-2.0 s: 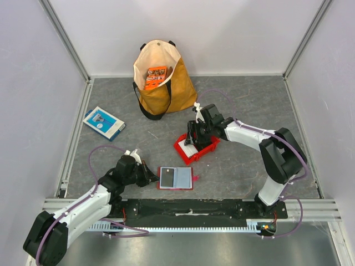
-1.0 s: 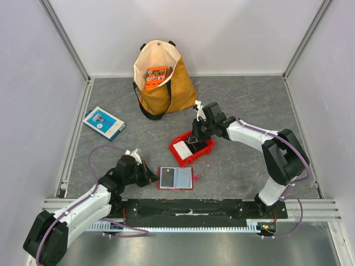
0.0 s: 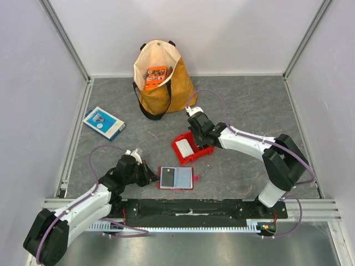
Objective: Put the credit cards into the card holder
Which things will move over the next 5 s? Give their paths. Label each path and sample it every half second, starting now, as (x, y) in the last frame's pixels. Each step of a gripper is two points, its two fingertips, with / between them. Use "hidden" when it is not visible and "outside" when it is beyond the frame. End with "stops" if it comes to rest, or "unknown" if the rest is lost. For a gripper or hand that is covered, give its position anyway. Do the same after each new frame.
red plastic bin: (192, 148) (199, 145) (201, 144) (202, 143) (201, 143) (203, 141) stops
black credit card: hidden hidden hidden (207, 139) hidden hidden hidden hidden hidden hidden (183, 176)
robot's right gripper: (199, 139)/(199, 139) (205, 136)/(205, 136) (204, 139)/(205, 139) (205, 137)/(205, 137) (205, 127)/(205, 127) (193, 143)/(193, 143) (184, 159)/(184, 159) (188, 169)/(188, 169) (190, 171)/(190, 171) (192, 172)/(192, 172) (180, 171)/(180, 171)

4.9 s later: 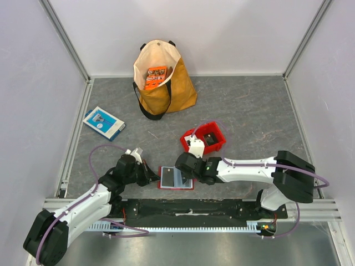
black credit card: (185, 177) (180, 172) (175, 167) (178, 172) (180, 177) (178, 177) (176, 177) (177, 174) (175, 174) (176, 176) (171, 176)
robot's right gripper: (184, 171)/(184, 171) (170, 171)/(170, 171) (164, 166)/(164, 166) (184, 175)/(184, 175) (181, 175)/(181, 175) (178, 175)/(178, 175) (177, 175)/(177, 175) (178, 172)/(178, 172) (177, 173)/(177, 173) (177, 175)/(177, 175) (171, 175)/(171, 175)

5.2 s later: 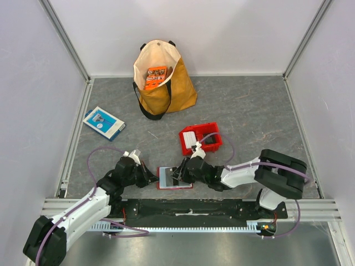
robot's right gripper: (172, 175)/(175, 176) (172, 174)/(179, 175) (167, 177)/(174, 177) (168, 177)/(174, 177) (167, 177)/(172, 176) (179, 141)/(189, 141) (190, 135)/(202, 135) (187, 137)/(199, 137) (185, 136)/(196, 137) (187, 137)/(194, 138) (190, 136)/(193, 136)

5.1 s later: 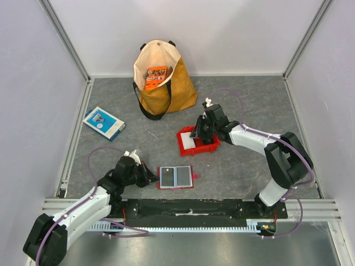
black credit card: (195, 140) (194, 140) (194, 140) (194, 140) (196, 140) (199, 139) (199, 136) (204, 131) (209, 132) (213, 130) (201, 150)
robot's right gripper: (191, 136)/(193, 136) (190, 136)/(195, 136) (188, 138)/(194, 139) (189, 137)/(191, 137) (193, 137)/(193, 137) (194, 140)/(195, 140) (198, 134)/(198, 134) (205, 130)/(205, 130) (213, 130)/(213, 130) (217, 127)/(217, 127) (203, 140)/(203, 140)

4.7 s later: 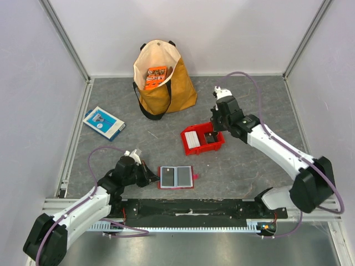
black credit card: (214, 130) (194, 163) (192, 171) (195, 173) (195, 173) (196, 174) (195, 173) (193, 173) (190, 172) (188, 171) (183, 168)
robot's right gripper: (214, 123)/(214, 123) (194, 158)/(194, 158) (192, 169)/(192, 169) (195, 171)/(195, 171) (194, 171)/(194, 171) (197, 172)/(197, 172) (196, 171)/(196, 171) (194, 171)/(194, 171) (194, 171)/(194, 171) (187, 169)/(187, 169) (183, 167)/(183, 167)

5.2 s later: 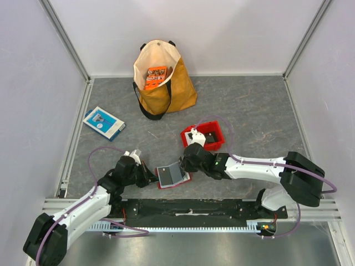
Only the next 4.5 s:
black credit card: (182, 167) (173, 171) (188, 171) (192, 173) (189, 173) (178, 169) (180, 172) (183, 174) stops
robot's left gripper: (159, 180)/(159, 180) (160, 179)/(160, 179) (160, 179)/(160, 179) (160, 179)/(160, 179) (160, 179)/(160, 179) (160, 179)/(160, 179) (160, 178)/(160, 178) (161, 174)/(161, 174) (163, 172)/(163, 172) (164, 171)/(164, 171)
robot's right gripper: (180, 165)/(180, 165) (172, 167)/(172, 167) (190, 170)/(190, 170) (193, 170)/(193, 170) (188, 171)/(188, 171) (177, 166)/(177, 166) (181, 167)/(181, 167) (184, 171)/(184, 171) (182, 170)/(182, 170) (180, 171)/(180, 171)

